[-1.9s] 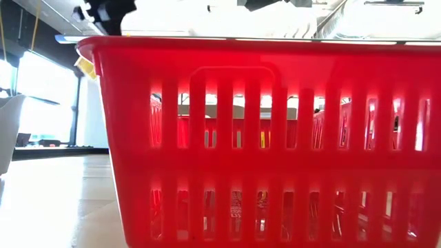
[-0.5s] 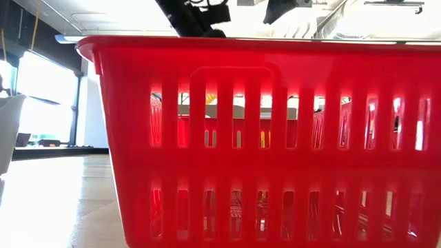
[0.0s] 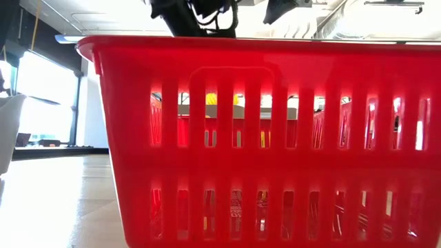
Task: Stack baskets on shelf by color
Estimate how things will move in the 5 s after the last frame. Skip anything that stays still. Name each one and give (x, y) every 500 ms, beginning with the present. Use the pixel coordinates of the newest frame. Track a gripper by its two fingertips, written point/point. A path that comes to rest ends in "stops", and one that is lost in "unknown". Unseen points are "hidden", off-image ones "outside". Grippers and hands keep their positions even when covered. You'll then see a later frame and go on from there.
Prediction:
yellow slotted plastic basket: (219, 92) (220, 103) (218, 114) (218, 119) (218, 124) stops
robot's left gripper: (220, 94)/(220, 94) (223, 96)/(223, 96) (219, 105)/(219, 105) (219, 106)/(219, 106) (218, 107)/(218, 107) (216, 108)/(217, 108) (216, 103)/(217, 104) (203, 64)/(203, 64) (167, 51)/(167, 50) (152, 67)/(152, 65) (150, 71)/(150, 70)
robot's right gripper: (263, 23)/(267, 24) (263, 23)/(267, 24) (263, 23)/(267, 24) (262, 23)/(266, 24) (262, 23)/(266, 24) (261, 23)/(265, 24) (261, 23)/(264, 24) (256, 22)/(259, 24) (238, 45)/(241, 47) (212, 80)/(214, 82) (211, 117)/(215, 118)

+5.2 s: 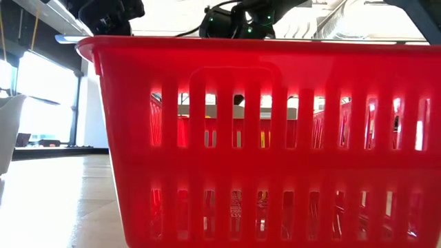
grey bin with handle cutout: (211, 124) (211, 124) (211, 124) (211, 124) (211, 124) (211, 124) (211, 124) (211, 124) (201, 117) (191, 110) (215, 72)
robot's right gripper: (216, 119)/(220, 119) (222, 120)/(226, 120) (219, 108)/(222, 108) (223, 112)/(226, 112) (216, 93)/(219, 95) (213, 65)/(214, 72) (201, 76)/(203, 88) (205, 141)/(207, 144) (206, 143)/(206, 143) (199, 92)/(199, 92) (222, 49)/(222, 49)

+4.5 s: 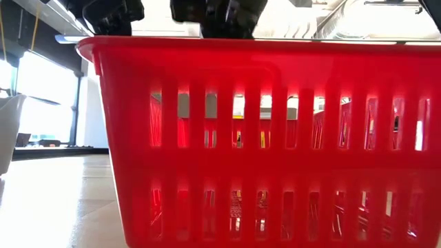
grey bin with handle cutout: (191, 110) (215, 72) (242, 47) (270, 76) (274, 99) (273, 104) (271, 106) (271, 107) (271, 108) (271, 111) (271, 115)
robot's right gripper: (199, 92)/(199, 92) (222, 49)/(222, 49) (252, 52)/(252, 52) (271, 78)/(271, 78) (277, 98)/(277, 98) (279, 96)/(279, 96) (279, 97)/(279, 97) (279, 98)/(279, 98) (279, 98)/(279, 98) (279, 99)/(279, 99) (279, 92)/(279, 92)

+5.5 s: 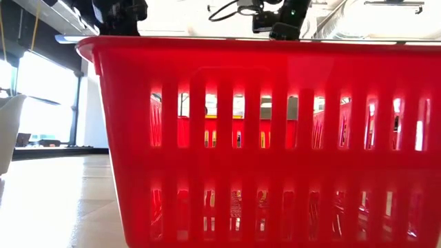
red slotted plastic basket: (273, 141) (273, 141) (273, 141) (273, 141) (273, 141) (273, 141) (273, 141) (273, 141) (277, 128) (277, 114) (222, 100)
robot's left gripper: (155, 68)/(156, 63) (162, 52)/(161, 38) outside outside outside (250, 68)/(248, 45) (256, 69)/(256, 43) (258, 109)/(259, 98) (248, 139)/(247, 142) (236, 147)/(236, 148) (189, 114)/(189, 114)
robot's right gripper: (270, 75)/(270, 76) (265, 67)/(266, 68) (263, 62)/(265, 63) (263, 56)/(265, 59) (261, 52)/(264, 55) (259, 51)/(263, 55) stops

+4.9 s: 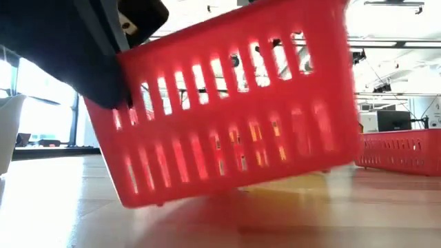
red slotted plastic basket: (227, 102) (203, 94) (179, 86) (156, 78) (158, 84) (167, 93) (169, 100) (170, 103) stops
robot's left gripper: (193, 130)/(192, 130) (163, 40)/(162, 40) (149, 27)/(149, 27) (137, 72)/(136, 72) (138, 77)/(138, 77) (148, 86)/(148, 87) (149, 93)/(149, 93) (149, 96)/(149, 96) stops
robot's right gripper: (257, 51)/(261, 54) (255, 48)/(257, 52) (251, 40)/(253, 43) (254, 35)/(255, 37) stops

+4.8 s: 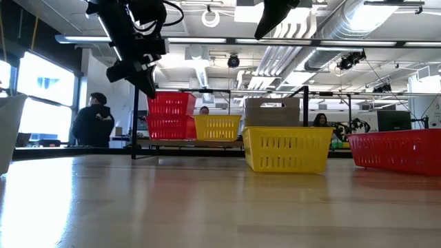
red slotted plastic basket: (171, 105) (172, 107) (171, 109) (169, 115) (169, 125) stops
yellow slotted plastic basket: (287, 149) (287, 149) (287, 149) (287, 149) (287, 149) (287, 149) (287, 149) (287, 149) (288, 149) (289, 149) (263, 128)
robot's left gripper: (152, 96)/(152, 96) (152, 97)/(152, 97) (153, 97)/(152, 97) (155, 94)/(153, 97) (161, 84)/(159, 86) (162, 72)/(159, 72) (154, 67)/(149, 66) (150, 63)/(146, 61) stops
robot's right gripper: (256, 37)/(256, 38) (256, 37)/(256, 38) (256, 37)/(256, 38) (256, 37)/(256, 38) (258, 38)/(259, 40) (275, 52)/(275, 56) (294, 56)/(290, 63) (297, 83)/(292, 89) (313, 132)/(307, 135) (312, 141)/(311, 141) (290, 114)/(289, 114)

